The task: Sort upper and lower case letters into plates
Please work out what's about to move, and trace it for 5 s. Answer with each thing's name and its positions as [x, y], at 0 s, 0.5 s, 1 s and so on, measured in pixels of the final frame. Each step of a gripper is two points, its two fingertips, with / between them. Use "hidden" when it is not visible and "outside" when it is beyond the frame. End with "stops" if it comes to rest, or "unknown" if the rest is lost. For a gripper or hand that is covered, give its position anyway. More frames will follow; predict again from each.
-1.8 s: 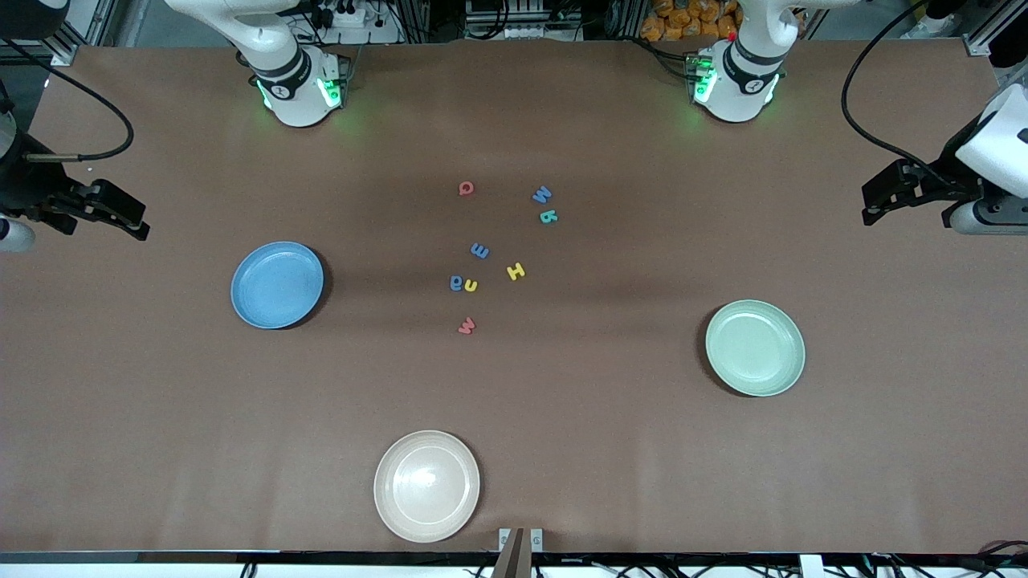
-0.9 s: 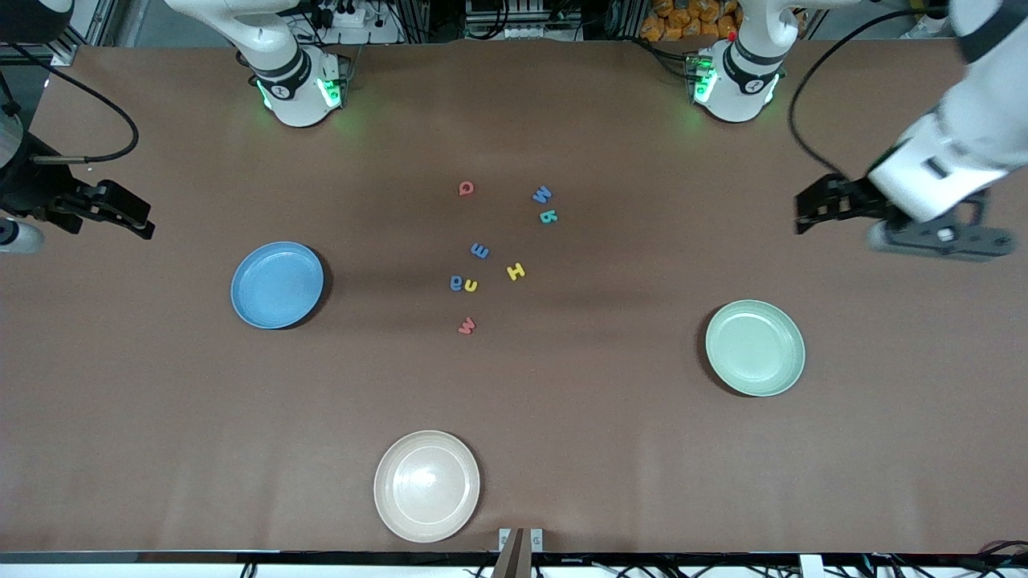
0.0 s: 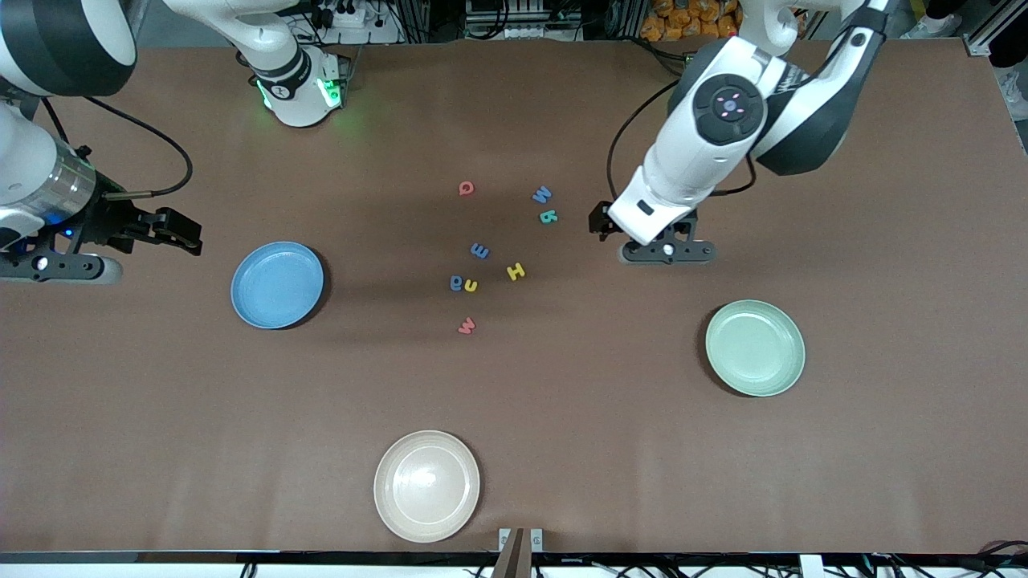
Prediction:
robot's left gripper: [601, 237]/[654, 236] [576, 232]/[624, 229] [562, 231]/[609, 226] [556, 234]/[602, 229] [551, 236]/[596, 231] [543, 233]/[587, 226] [533, 235]/[575, 227] [529, 232]/[570, 224] stops
robot's right gripper: [136, 248]/[198, 249] [136, 248]/[198, 250] [135, 249]/[197, 251] [134, 262]/[196, 264] [138, 265]/[200, 267] [171, 262]/[232, 262] [215, 277]/[274, 276] [266, 282]/[321, 284] [330, 297]/[381, 304] [378, 292]/[420, 314] [412, 309]/[446, 337]

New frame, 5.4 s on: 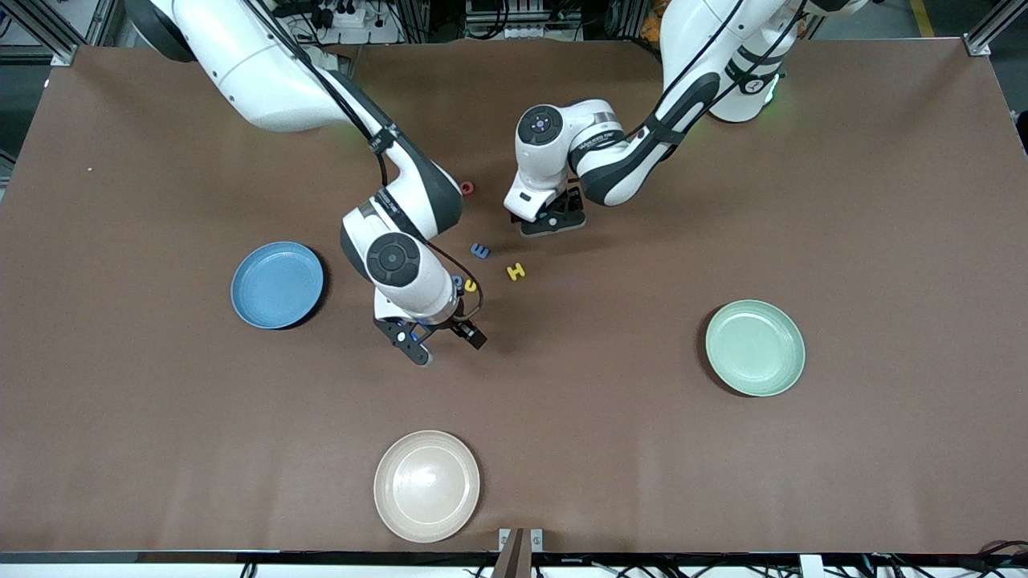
robot's left gripper: [526, 224]/[564, 217] [532, 220]/[570, 212] [533, 220]/[566, 213] [535, 221]/[563, 215] [538, 220]/[554, 217] [549, 244]/[565, 240] [607, 287]/[624, 283] [669, 300]/[687, 298] [734, 317]/[753, 318] [771, 330]/[790, 332] [745, 332]/[784, 335]
robot's right gripper: [442, 311]/[474, 339] [444, 318]/[477, 342] [456, 313]/[489, 335] [455, 318]/[485, 339] [455, 322]/[478, 338] [456, 323]/[476, 337] [457, 324]/[474, 335] [460, 327]/[469, 333] [416, 325]/[427, 332] [313, 315]/[325, 320] [252, 309]/[264, 311]

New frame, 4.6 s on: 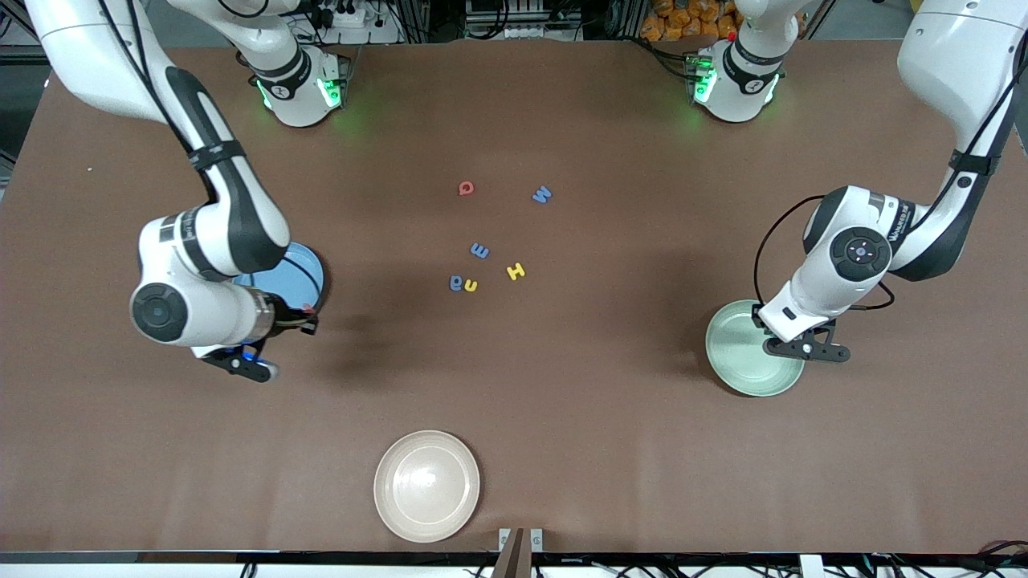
blue letter W: [541, 194] [541, 194] [541, 194] [541, 194] [541, 194] hidden [541, 194] [541, 194] [541, 194] [546, 209] [565, 235]
robot's left gripper: [768, 331]/[788, 334] [737, 331]/[781, 334] [641, 301]/[686, 301] [571, 255]/[612, 245] [550, 225]/[583, 204] [542, 215]/[571, 191] [532, 203]/[559, 178] [532, 206]/[556, 181] [532, 206]/[553, 183] [533, 207]/[544, 197] [551, 241]/[563, 231]
robot's right gripper: [298, 314]/[310, 318] [250, 305]/[261, 307] [243, 298]/[271, 303] [248, 302]/[288, 315] [300, 306]/[338, 325] [366, 307]/[401, 328] [424, 284]/[459, 303] [423, 285]/[460, 297] [433, 274]/[472, 278] stops

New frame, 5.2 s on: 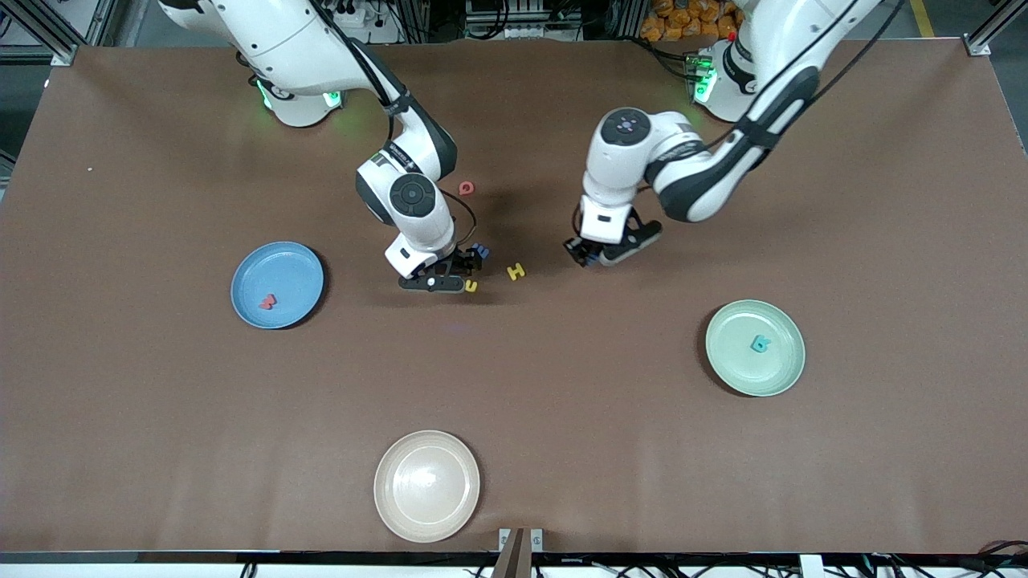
blue letter W: [591, 255] hidden hidden hidden hidden [757, 329] hidden hidden [757, 329] stops
robot's left gripper: [581, 263]/[595, 254] [653, 284]/[671, 280] [746, 301]/[767, 300] [780, 317]/[800, 317] [767, 327]/[788, 327] [740, 328]/[786, 326] [695, 314]/[743, 308] [670, 305]/[716, 296] stops

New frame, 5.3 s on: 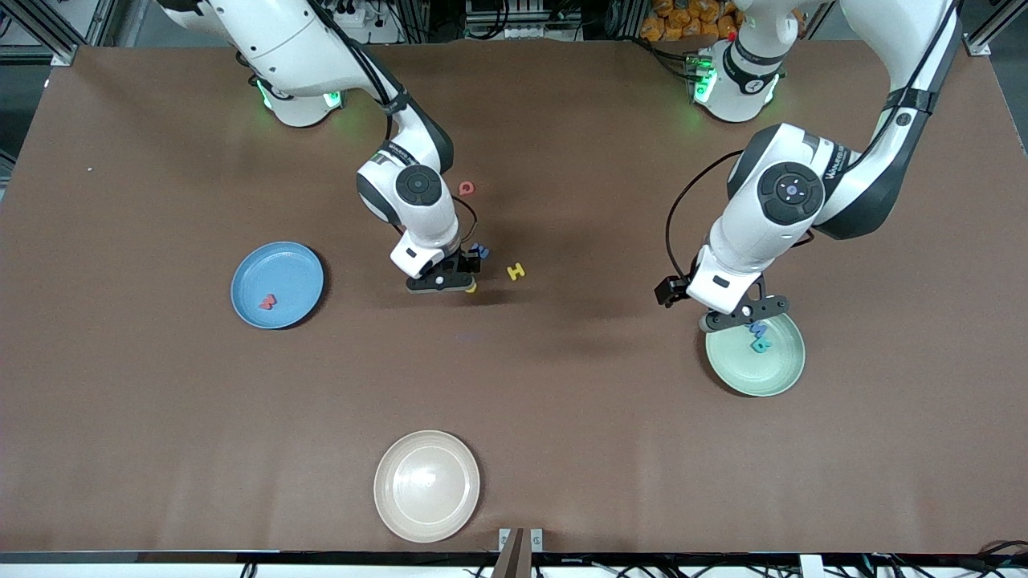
robot's left gripper: [668, 304]/[714, 292] [649, 297]/[695, 287] [620, 288]/[665, 278] [593, 285]/[637, 274] [577, 283]/[620, 270] [577, 289]/[619, 276] [579, 293]/[622, 279] [582, 296]/[625, 282] [590, 300]/[633, 285] [593, 302]/[635, 286] [579, 292]/[622, 278]

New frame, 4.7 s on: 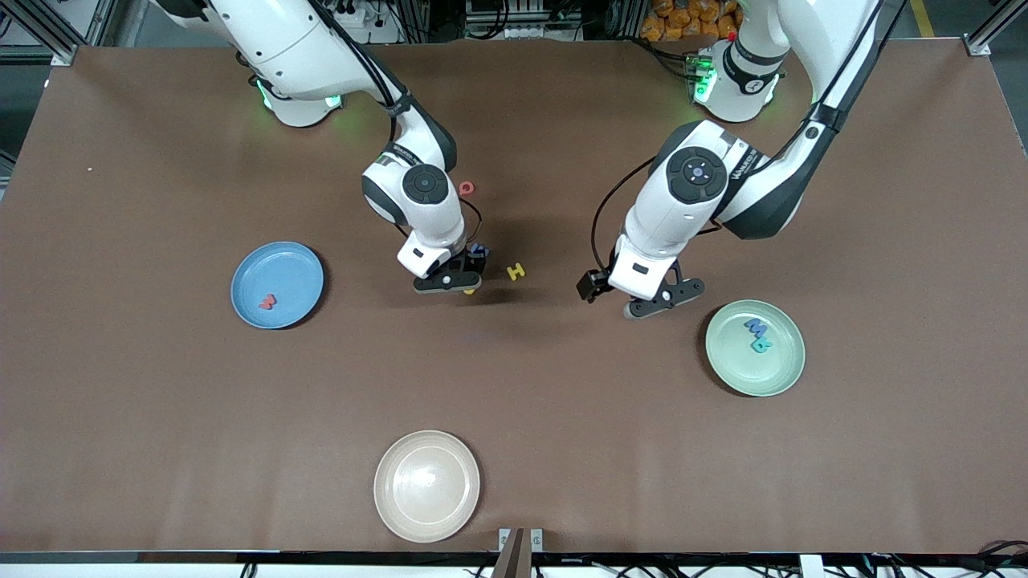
robot's left gripper: [589, 299]/[632, 283] [574, 289]/[618, 275] [566, 285]/[608, 271] [541, 274]/[583, 261] [502, 265]/[543, 253] [493, 264]/[532, 253] [499, 270]/[538, 260] [503, 273]/[539, 263] [510, 274]/[528, 269] [525, 290]/[539, 285] [630, 305]/[646, 302]
robot's right gripper: [444, 282]/[468, 279] [451, 283]/[464, 281] [452, 288]/[464, 286] [405, 294]/[417, 294] [285, 294]/[298, 295] [244, 287]/[257, 287] [243, 283]/[276, 286] [257, 292]/[299, 297] [307, 299]/[347, 308] [337, 306]/[376, 316] [412, 299]/[452, 305]

